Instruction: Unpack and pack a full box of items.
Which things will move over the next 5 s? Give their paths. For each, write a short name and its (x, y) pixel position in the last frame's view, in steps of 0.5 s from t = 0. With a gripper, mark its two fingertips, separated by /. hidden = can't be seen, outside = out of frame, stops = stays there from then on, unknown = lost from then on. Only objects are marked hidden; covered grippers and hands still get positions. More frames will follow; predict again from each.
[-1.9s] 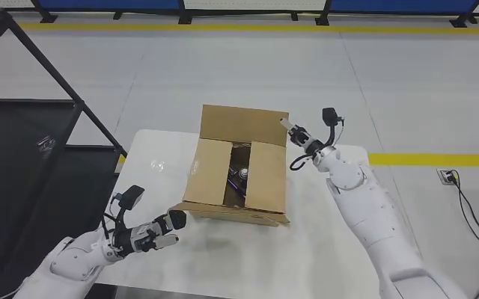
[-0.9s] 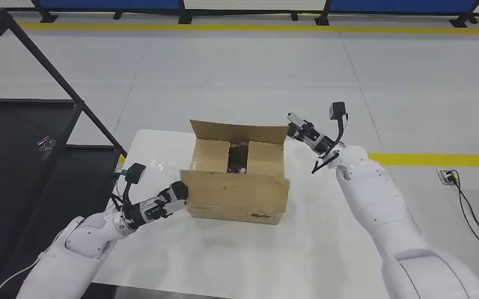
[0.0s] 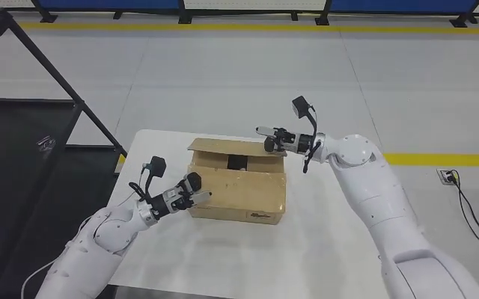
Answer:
robot's left gripper: (197, 176)/(210, 194) (200, 173)/(215, 190) (168, 158)/(183, 172) (123, 169)/(138, 174) (122, 171)/(150, 177) (126, 173)/(165, 189) (133, 174)/(170, 193) (150, 169)/(183, 190) (159, 163)/(191, 184) (151, 159)/(186, 173) (126, 155)/(167, 158)
robot's right gripper: (258, 128)/(266, 142) (250, 148)/(259, 163) (255, 156)/(261, 171) (255, 156)/(262, 171) (253, 157)/(259, 173) (256, 153)/(261, 174) stops

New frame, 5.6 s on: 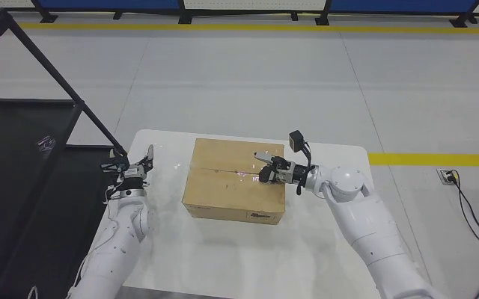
clear tape strip: (161, 158) (160, 155) (160, 152) (166, 148) (178, 146) (196, 147) (210, 149) (220, 153) (229, 158) (234, 164) (236, 168)
robot's left gripper: (109, 151)/(153, 146) (101, 149)/(149, 141) (99, 142)/(150, 134) (106, 135)/(160, 129) (125, 130)/(181, 130) (155, 129)/(210, 136) (172, 128)/(225, 139) (191, 128)/(240, 142) (208, 129)/(254, 149) (216, 130)/(262, 152) (239, 129)/(281, 152)
robot's right gripper: (256, 153)/(261, 174) (256, 153)/(261, 174) (262, 153)/(265, 174) (274, 153)/(272, 173) (281, 156)/(278, 176) (291, 159)/(285, 178) (305, 164)/(295, 182) (321, 171)/(307, 189) (319, 172)/(306, 191) (314, 166)/(302, 186) (323, 171)/(309, 190)

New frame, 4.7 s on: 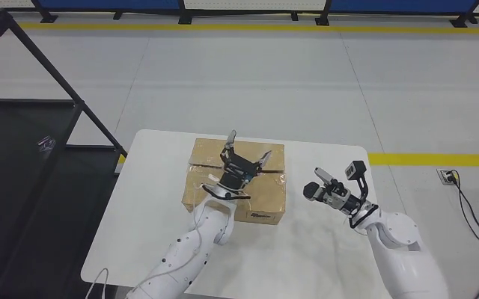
robot's left gripper: (227, 130)/(271, 152) (245, 130)/(286, 154) (209, 120)/(264, 137) (120, 144)/(178, 152) (205, 147)/(238, 185) (212, 146)/(241, 184) (228, 143)/(249, 184) (237, 139)/(258, 179) (248, 132)/(269, 172) (256, 129)/(277, 169) (249, 116)/(276, 153)
robot's right gripper: (318, 168)/(305, 188) (324, 171)/(310, 190) (322, 166)/(308, 185) (316, 159)/(305, 175) (315, 176)/(302, 184) (320, 174)/(305, 183) (323, 176)/(307, 185) (322, 178)/(306, 187) (325, 180)/(308, 189) (326, 182)/(310, 190) (331, 177)/(313, 187)

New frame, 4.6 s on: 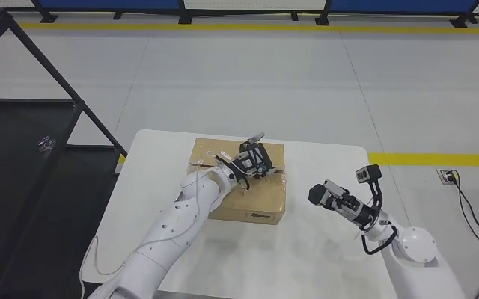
robot's left gripper: (258, 129)/(279, 168) (235, 109)/(268, 144) (160, 131)/(208, 150) (144, 146)/(195, 160) (144, 145)/(194, 160) (140, 145)/(191, 159) (108, 158)/(163, 162) (105, 174)/(157, 174) (103, 177)/(155, 176) (99, 182)/(151, 180) (99, 185)/(150, 183)
robot's right gripper: (328, 182)/(311, 191) (324, 173)/(307, 185) (260, 162)/(262, 177) (256, 153)/(263, 173) (277, 152)/(279, 173) (290, 152)/(289, 174) (265, 152)/(268, 168) (249, 164)/(249, 165) (235, 164)/(236, 164) (221, 165)/(221, 165) (203, 166)/(203, 166)

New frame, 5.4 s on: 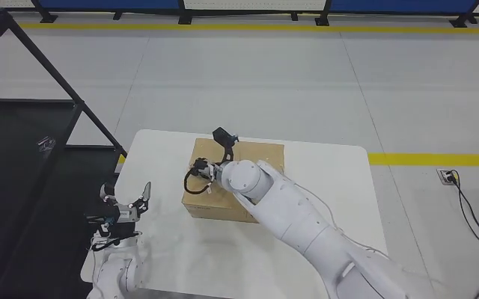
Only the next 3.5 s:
robot's left gripper: (100, 185)/(151, 183) (102, 184)/(152, 183) (108, 178)/(157, 179) (113, 174)/(162, 176) (115, 173)/(165, 175) (117, 171)/(167, 174) (123, 164)/(172, 170) (126, 160)/(175, 166)
robot's right gripper: (192, 164)/(192, 164) (193, 166)/(193, 166) (201, 166)/(202, 166) (215, 167)/(216, 167) (236, 169)/(236, 169) (252, 169)/(252, 169) (274, 169)/(274, 169) (288, 173)/(288, 173)

